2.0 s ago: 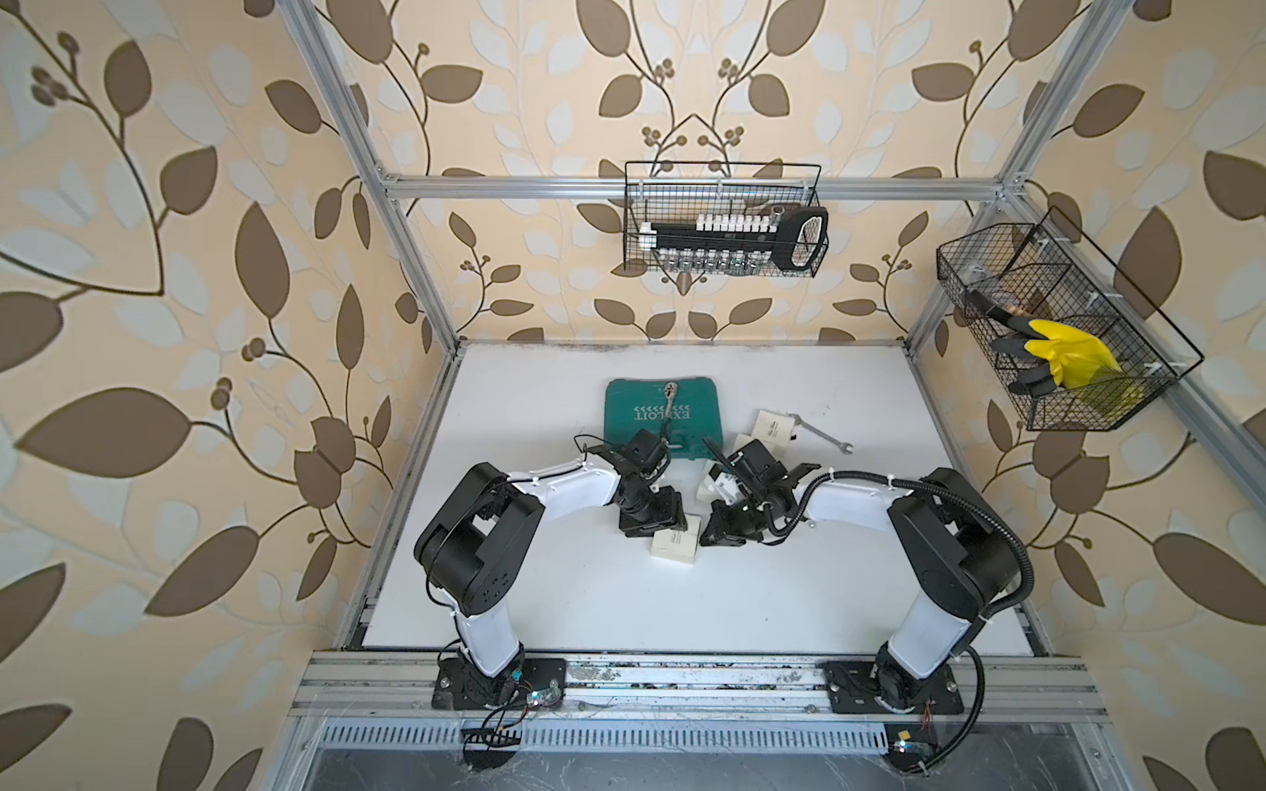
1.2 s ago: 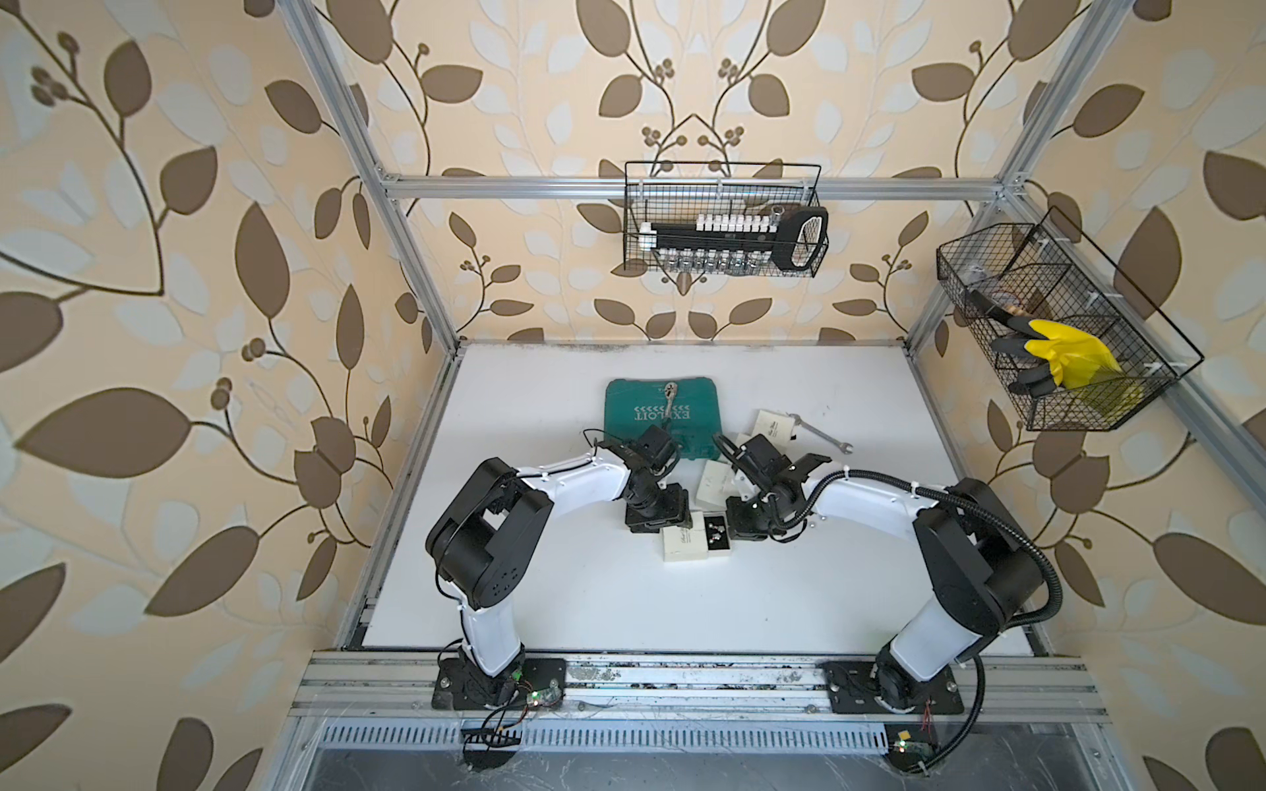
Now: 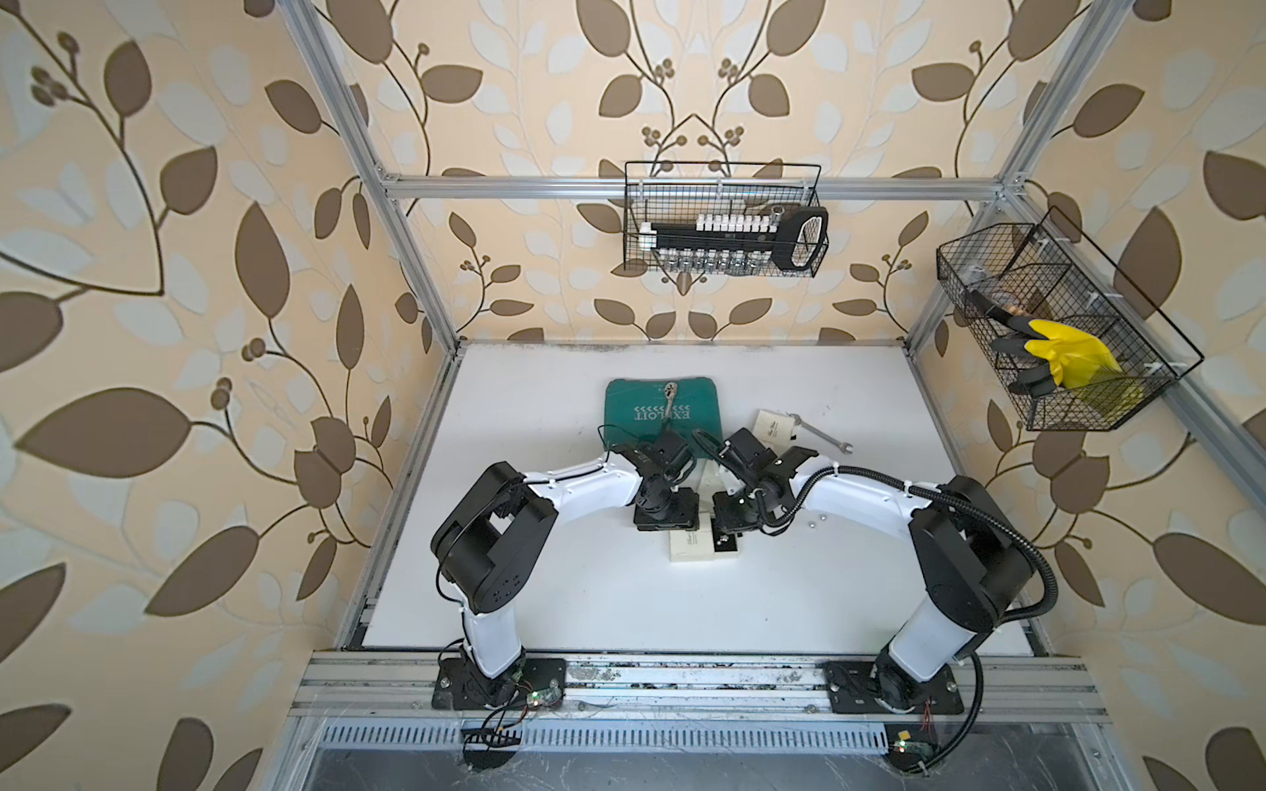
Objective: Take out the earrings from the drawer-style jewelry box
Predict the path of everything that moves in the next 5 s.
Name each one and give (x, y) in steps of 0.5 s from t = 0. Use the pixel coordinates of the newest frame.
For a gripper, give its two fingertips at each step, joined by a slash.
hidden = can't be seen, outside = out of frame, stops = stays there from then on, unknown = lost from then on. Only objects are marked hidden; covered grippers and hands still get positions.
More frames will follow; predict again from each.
robot's right gripper: (717, 527)/(726, 526) (716, 527)/(719, 526) (720, 511)/(722, 511) (780, 494)/(781, 494) (797, 505)/(807, 509) (735, 526)/(744, 525) (714, 542)/(724, 541) (716, 537)/(726, 535) (722, 537)/(724, 537) (744, 498)/(746, 498) (802, 513)/(808, 515)

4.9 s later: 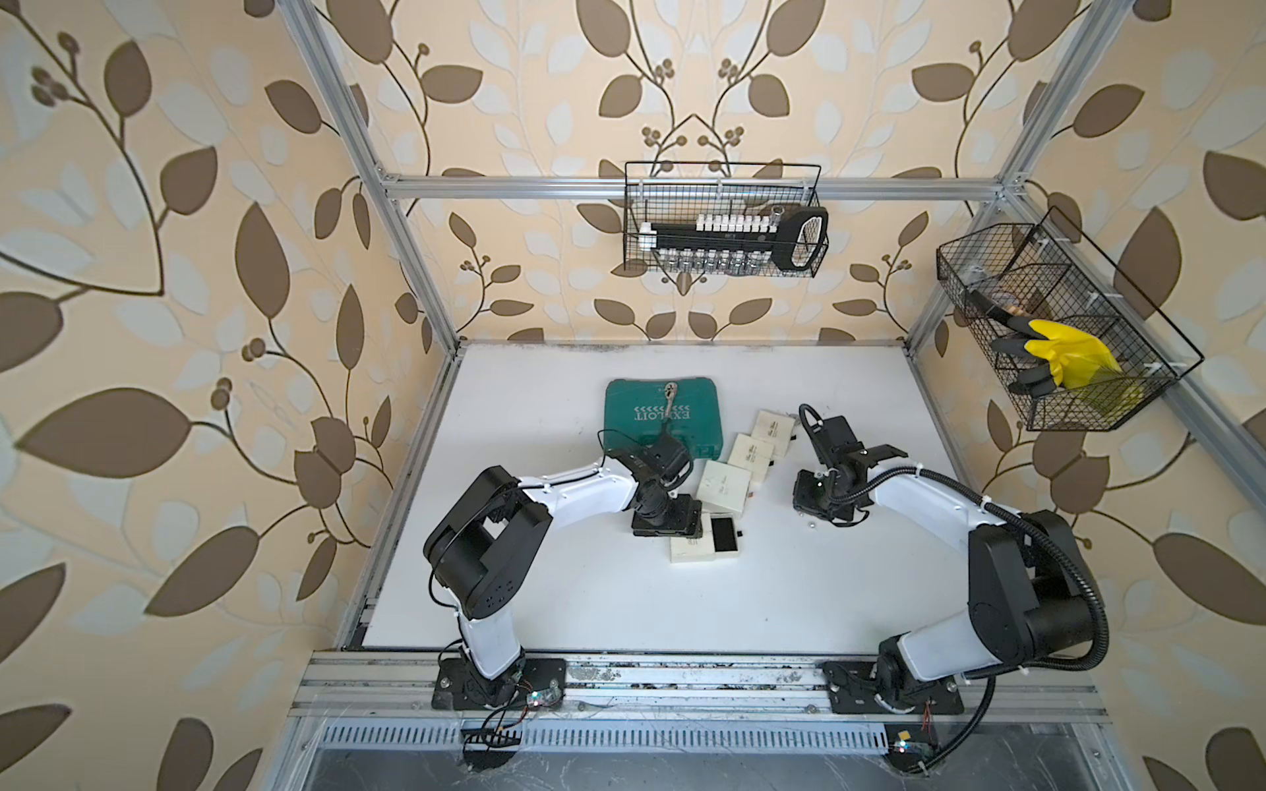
robot's left gripper: (665, 533)/(701, 535) (668, 532)/(704, 534) (669, 534)/(705, 536) (666, 531)/(703, 533) (622, 485)/(668, 483) (470, 479)/(517, 461) (480, 480)/(524, 465) (497, 485)/(543, 477) (500, 473)/(546, 466) stops
robot's right gripper: (801, 507)/(804, 508) (786, 515)/(795, 518) (729, 542)/(738, 542) (712, 527)/(719, 527) (817, 445)/(834, 452) (818, 451)/(868, 455) (824, 458)/(872, 461) (820, 449)/(868, 450) stops

